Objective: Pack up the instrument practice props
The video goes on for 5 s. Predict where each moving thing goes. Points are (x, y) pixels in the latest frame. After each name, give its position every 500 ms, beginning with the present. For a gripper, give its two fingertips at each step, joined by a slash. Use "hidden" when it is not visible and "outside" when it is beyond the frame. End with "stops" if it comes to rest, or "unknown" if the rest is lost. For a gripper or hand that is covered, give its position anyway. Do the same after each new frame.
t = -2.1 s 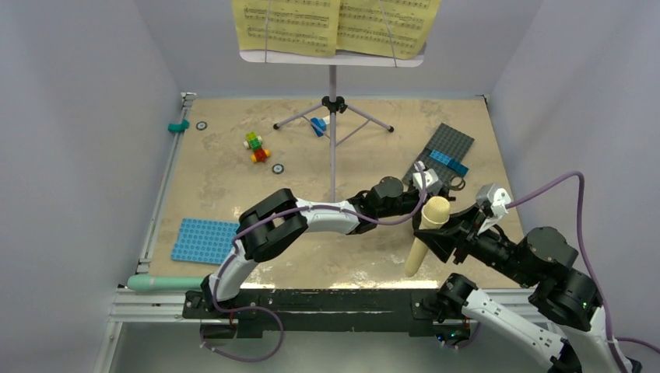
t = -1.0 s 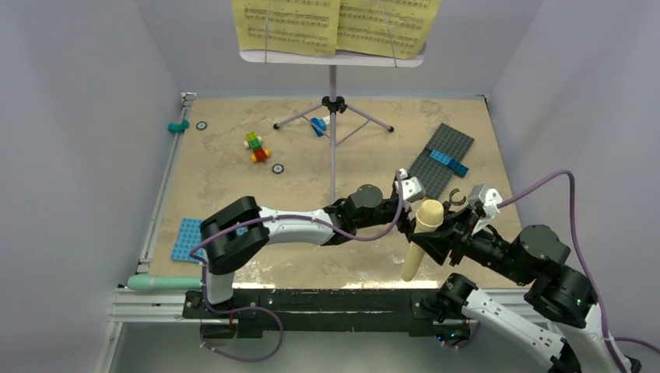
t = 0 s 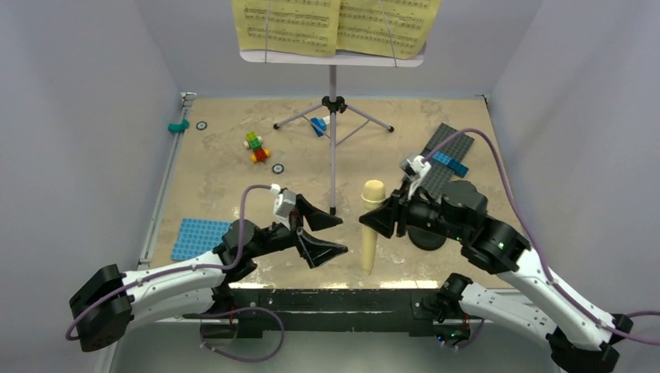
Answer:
cream toy microphone: (371, 223) (353, 220) (345, 217) (287, 205) (236, 199) (220, 208) (220, 203) stops
robot's left gripper: (341, 220)/(346, 246) (357, 229)/(358, 252) (358, 238)/(358, 246) (282, 200)/(290, 199) (242, 214)/(249, 206) (231, 215)/(234, 205) (231, 211)/(235, 201) (232, 212)/(237, 200) (233, 214)/(239, 200) (231, 221)/(237, 207) (224, 213)/(235, 187)
robot's right gripper: (361, 216)/(368, 209) (343, 214)/(349, 208) (344, 215)/(350, 208) (356, 221)/(369, 208) (361, 230)/(374, 217) (363, 234)/(376, 222) (363, 234)/(376, 222) (365, 236)/(378, 223) stops

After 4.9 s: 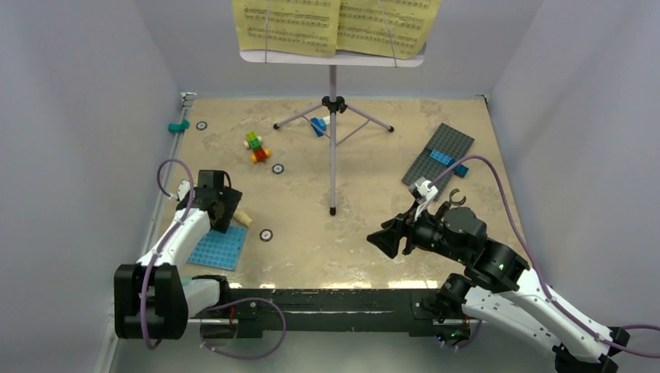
lilac tripod music stand: (333, 80) (333, 80) (333, 80) (333, 80) (335, 80) (336, 82) (332, 91) (329, 99) (312, 106) (318, 107) (328, 106)
yellow sheet music page: (386, 23) (386, 23) (386, 23) (386, 23) (387, 23) (389, 28) (388, 38) (387, 47) (367, 53) (375, 54) (390, 54)
yellow sheet music page: (287, 23) (287, 23) (287, 23) (287, 23) (288, 22) (288, 24) (279, 32) (271, 41) (246, 49) (253, 49) (267, 46)
robot's left gripper: (227, 222)/(237, 200) (226, 194)/(240, 169) (284, 163)/(308, 159) (321, 147)/(344, 151) (331, 157)/(342, 160) (332, 159)/(334, 160) (329, 177)/(331, 177) (326, 196)/(329, 197) (316, 209)/(319, 209) (313, 208)/(316, 209) (319, 207)/(323, 207)

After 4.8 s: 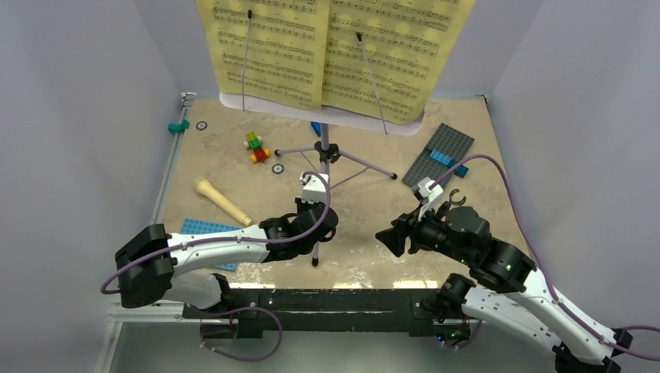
robot's left gripper: (319, 207)/(322, 207) (312, 210)/(330, 213) (303, 192)/(334, 199) (306, 157)/(331, 174) (341, 108)/(367, 136) (348, 85)/(378, 105) (346, 81)/(373, 96) (363, 79)/(388, 95) (368, 76)/(390, 89) (380, 81)/(391, 87) (383, 82)/(385, 83)
robot's right gripper: (376, 234)/(391, 222) (378, 235)/(393, 223) (403, 210)/(424, 200) (428, 171)/(457, 157) (426, 122)/(462, 106) (423, 86)/(460, 73) (415, 79)/(444, 69) (413, 78)/(439, 69) (412, 79)/(439, 70) (413, 78)/(439, 70) (424, 77)/(446, 69)

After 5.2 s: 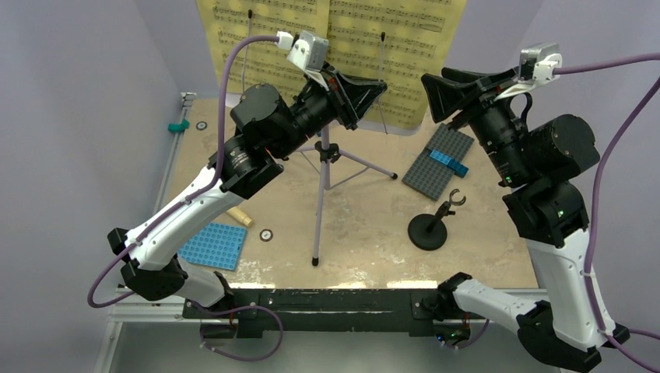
yellow sheet music page: (389, 56) (389, 56) (404, 58) (420, 60) (446, 65) (472, 70) (492, 89) (499, 104) (473, 120) (437, 185) (398, 198)
robot's left gripper: (384, 82)/(385, 83) (384, 82)/(385, 83) (384, 82)/(385, 83) (384, 83)/(385, 83) (385, 83)/(386, 84) (386, 82)/(386, 82) (384, 79)/(389, 81) (377, 76)/(399, 88) (364, 92)/(393, 107) (330, 140)/(352, 153) (303, 185)/(323, 190)
robot's right gripper: (427, 73)/(445, 67) (433, 71)/(437, 70) (446, 80)/(456, 78) (427, 77)/(451, 71) (446, 76)/(446, 76) (470, 115)/(470, 115) (480, 146)/(480, 146) (482, 162)/(482, 162) (489, 182)/(489, 182) (470, 212)/(470, 212) (433, 204)/(433, 204)

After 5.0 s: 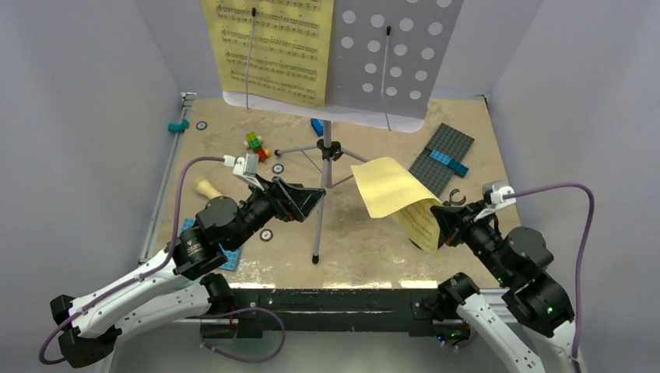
yellow sheet music page: (398, 199) (401, 167) (400, 136) (397, 106) (386, 122) (381, 127) (372, 136) (365, 139) stops
robot's left gripper: (303, 185)/(323, 189) (290, 194)/(311, 195) (287, 203)/(308, 202) (294, 208)/(319, 208) (300, 209)/(325, 210) (300, 209)/(326, 210) (300, 209)/(325, 210) (296, 202)/(322, 203) (275, 184)/(301, 185) (235, 174)/(264, 174) (189, 119)/(224, 124)
robot's right gripper: (433, 205)/(433, 205) (420, 153)/(420, 153) (440, 102)/(440, 102) (408, 87)/(408, 87) (403, 117)/(403, 117) (402, 118)/(407, 122) (411, 118)/(421, 126) (427, 103)/(440, 111) (392, 177)/(405, 177) (373, 206)/(386, 196) (360, 137)/(381, 118)

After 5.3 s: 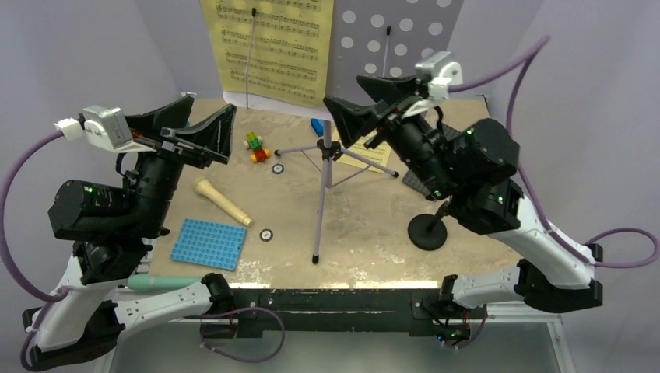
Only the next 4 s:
robot's left gripper: (193, 95)/(233, 103) (180, 81)/(225, 89) (165, 72)/(213, 80) (189, 67)/(240, 77) (208, 62)/(255, 71) (222, 47)/(256, 56) (244, 47)/(264, 53) (253, 50)/(255, 50) (251, 55)/(251, 55)
robot's right gripper: (329, 94)/(360, 75) (302, 100)/(334, 86) (292, 84)/(326, 74) (301, 78)/(313, 75) (308, 77)/(308, 76) stops

